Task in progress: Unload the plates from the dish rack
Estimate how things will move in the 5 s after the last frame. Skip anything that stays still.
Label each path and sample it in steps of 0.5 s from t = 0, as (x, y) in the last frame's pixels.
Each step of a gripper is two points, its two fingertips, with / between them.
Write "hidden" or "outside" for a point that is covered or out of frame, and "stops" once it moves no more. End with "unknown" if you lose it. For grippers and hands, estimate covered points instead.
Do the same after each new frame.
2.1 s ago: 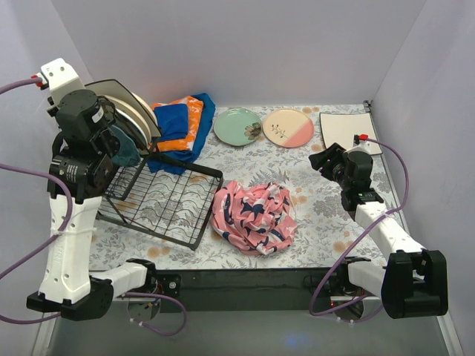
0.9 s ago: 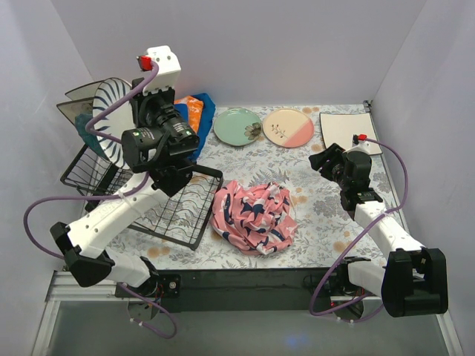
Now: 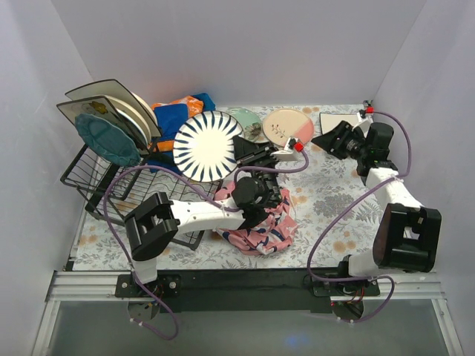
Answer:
white plate with blue stripes: (209, 146) (223, 169) (234, 180) (245, 188) (252, 192) (252, 189) (258, 184) (280, 178) (301, 172) (312, 174) (317, 182)
robot's left gripper: (236, 135)/(238, 136) (249, 164)/(251, 166) (261, 188)/(263, 190) (270, 202)/(271, 204) (275, 205)/(275, 207) (275, 204)/(275, 206) (278, 194)/(283, 204) (283, 194)/(296, 212) (263, 175)/(282, 188) (253, 185)/(272, 196) (251, 182)/(271, 193)
robot's right gripper: (312, 139)/(319, 144) (305, 132)/(309, 136) (280, 145)/(285, 148) (266, 164)/(273, 166) (263, 175)/(264, 175) (263, 176)/(263, 176) (268, 161)/(268, 161) (306, 142)/(306, 142) (327, 158)/(327, 158) (341, 180)/(341, 180) (340, 186)/(342, 188)

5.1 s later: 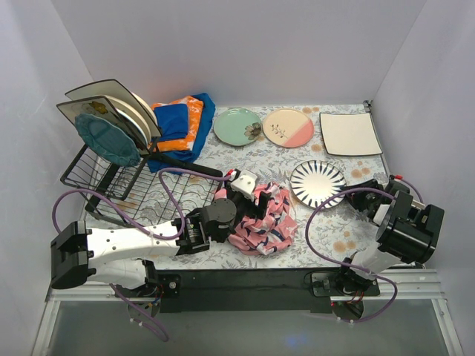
robot's left gripper: (251, 181)/(271, 192) (249, 180)/(269, 190) (227, 141)/(248, 142) (139, 115)/(158, 106) (117, 130)/(133, 121) (114, 139)/(128, 131) (113, 141)/(126, 133) (114, 143)/(122, 137) (112, 142)/(120, 137) (110, 139)/(118, 134) (104, 137)/(115, 130)
robot's right gripper: (342, 188)/(344, 192) (351, 182)/(359, 195) (312, 151)/(326, 155) (303, 155)/(317, 159) stops

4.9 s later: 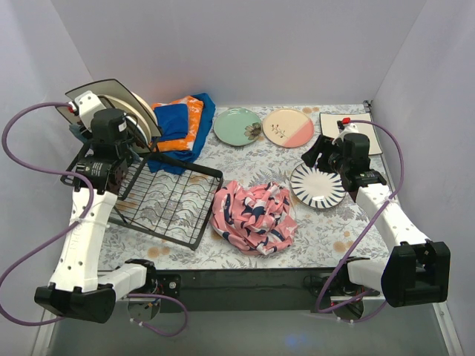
teal scalloped plate: (103, 142) (103, 145) (101, 144) (94, 140) (89, 135) (83, 127) (76, 114) (69, 101) (66, 85) (78, 78) (99, 76)
robot's left gripper: (107, 138)/(117, 132) (103, 137)/(113, 130) (112, 137)/(114, 135) (111, 136)/(114, 134) (101, 126)/(104, 124) (92, 113)/(95, 111) (85, 98)/(89, 96) (76, 89)/(80, 86) (75, 77)/(79, 74) (81, 63)/(85, 61) (83, 61)/(88, 59)

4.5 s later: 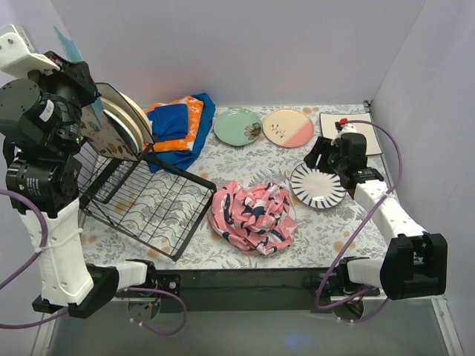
teal scalloped plate: (79, 77) (101, 76) (123, 75) (175, 99) (236, 131) (264, 162) (271, 166) (280, 172) (346, 181) (368, 204) (374, 218)
robot's left gripper: (81, 63)/(86, 61) (84, 60)/(88, 58) (111, 62)/(115, 61) (170, 82)/(173, 82) (256, 130)/(259, 132) (281, 175)/(282, 178) (288, 179)/(290, 181) (289, 181)/(295, 191) (271, 170)/(290, 185) (267, 181)/(285, 195) (262, 184)/(280, 197)
robot's right gripper: (305, 158)/(320, 161) (305, 158)/(320, 161) (305, 158)/(320, 161) (304, 149)/(318, 152) (318, 143)/(328, 151) (303, 141)/(311, 146) (286, 155)/(293, 157) (296, 165)/(296, 165) (366, 183)/(366, 183) (388, 213)/(388, 214) (393, 225)/(394, 226)

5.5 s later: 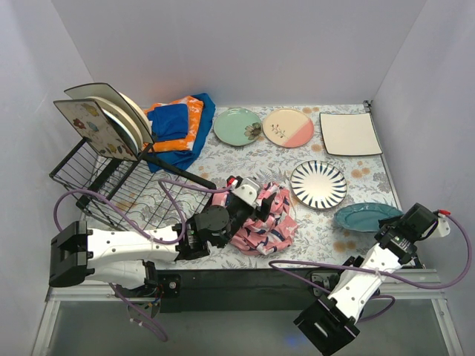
robot's left gripper: (257, 179)/(276, 192) (247, 175)/(267, 187) (240, 173)/(261, 184) (221, 124)/(242, 123) (118, 77)/(134, 67) (111, 92)/(126, 83) (84, 106)/(99, 96) (97, 121)/(107, 113) (99, 124)/(108, 117) (90, 113)/(99, 107) (104, 130)/(111, 125)
robot's right gripper: (387, 222)/(389, 228) (390, 225)/(392, 233) (363, 200)/(364, 201) (292, 167)/(300, 169) (277, 164)/(288, 163) (276, 167)/(286, 165) (274, 169)/(285, 167) (275, 167)/(286, 166) (274, 169)/(285, 167) stops

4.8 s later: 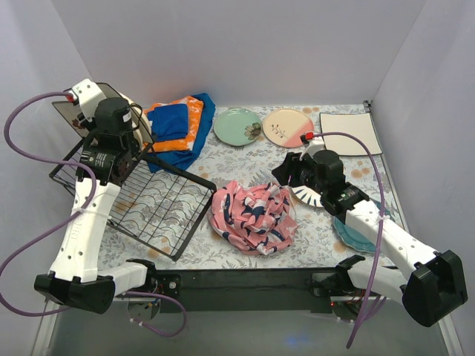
square floral plate: (95, 129) (95, 129) (95, 129) (94, 128) (91, 119) (91, 110) (92, 102) (93, 97) (93, 92) (101, 93) (115, 90)
robot's left gripper: (100, 127)/(108, 121) (108, 132)/(114, 127) (109, 133)/(116, 129) (108, 133)/(111, 131) (105, 124)/(108, 122) (98, 116)/(102, 114) (97, 108)/(101, 106) (100, 103)/(104, 101) (97, 97)/(102, 95) (118, 87)/(122, 86) (135, 85)/(140, 84)

